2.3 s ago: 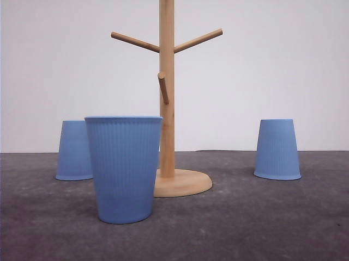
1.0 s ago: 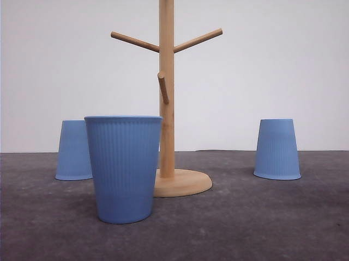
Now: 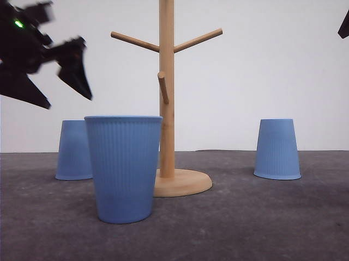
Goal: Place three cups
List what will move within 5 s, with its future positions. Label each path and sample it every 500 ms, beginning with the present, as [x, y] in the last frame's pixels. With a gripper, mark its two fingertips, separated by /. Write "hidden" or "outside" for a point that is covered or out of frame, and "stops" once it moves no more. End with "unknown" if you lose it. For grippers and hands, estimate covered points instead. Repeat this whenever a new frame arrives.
blue ribbed cup: [77, 150] [74, 143] [65, 118] [56, 93] [56, 73] [80, 67] [105, 61] [123, 56] stops
left gripper: [91, 99]/[50, 108] [95, 125]/[58, 131] [83, 100]/[46, 112] [71, 75]/[35, 92] [68, 54]/[33, 77] [90, 45]/[59, 73] [112, 36]/[85, 69] [125, 22]/[98, 61] [106, 0]/[71, 44] [56, 14]/[9, 60] [36, 42]/[3, 84]
right gripper: [340, 36]/[348, 68] [340, 36]/[348, 67] [340, 36]/[348, 67] [340, 36]/[348, 67] [340, 36]/[348, 67] [339, 35]/[348, 67] [339, 34]/[348, 66] [338, 33]/[348, 65] [338, 33]/[348, 65] [332, 39]/[346, 69] [289, 83]/[320, 95]

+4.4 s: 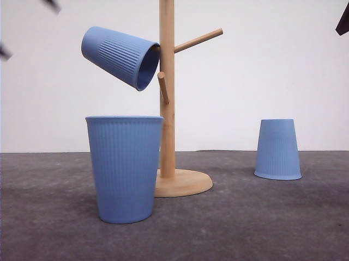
blue ribbed cup: [277, 150] [277, 150] [277, 150] [283, 126] [302, 91] [294, 40] [259, 26] [238, 37] [218, 49] [213, 53] [214, 53]
left gripper: [58, 10]/[9, 57] [38, 38]/[3, 81] [25, 56]/[0, 97] [23, 58]/[0, 98] [23, 58]/[0, 98] [25, 55]/[0, 95] [26, 53]/[0, 94] [26, 54]/[0, 94] [26, 54]/[0, 95] [48, 53]/[8, 95] [89, 89]/[43, 123]
right gripper: [338, 34]/[348, 65] [294, 77]/[323, 92] [263, 119]/[302, 123] [264, 111]/[303, 117] [283, 73]/[324, 87] [287, 13]/[311, 52] [255, 1]/[275, 38] [244, 2]/[267, 42] [235, 4]/[262, 46] [286, 21]/[314, 61] [329, 49]/[348, 83]

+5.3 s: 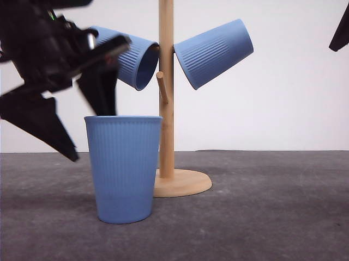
blue ribbed cup: [124, 167] [167, 88] [224, 19] [268, 5] [286, 36] [238, 55] [164, 48] [168, 81] [167, 91] [165, 95] [162, 98]
left gripper: [111, 139]/[76, 160] [136, 83]/[129, 91] [182, 26]/[176, 30] [210, 5]/[204, 8] [156, 13]/[112, 10] [86, 26]/[22, 14] [50, 29]/[0, 35] [49, 30]/[0, 36] [49, 29]/[0, 36] [47, 29]/[0, 36] [45, 29]/[0, 37]
right gripper: [332, 49]/[348, 84] [303, 22]/[310, 58] [277, 0]/[271, 31] [265, 0]/[261, 24] [250, 15]/[279, 88] [210, 19]/[227, 111] [162, 10]/[140, 80] [165, 40]/[147, 107] [157, 49]/[147, 113] [169, 54]/[165, 126] [180, 60]/[184, 139]

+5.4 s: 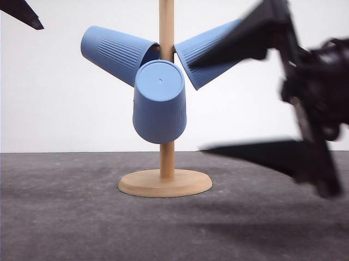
left gripper: [43, 29]/[0, 37] [20, 16]/[0, 33] outside outside outside outside outside outside outside outside outside
right gripper: [189, 65]/[200, 150] [267, 102]/[294, 158] [325, 101]/[348, 136] [342, 91]/[348, 122] [342, 91]/[348, 122] [342, 91]/[348, 122] [342, 91]/[348, 122] outside outside outside outside

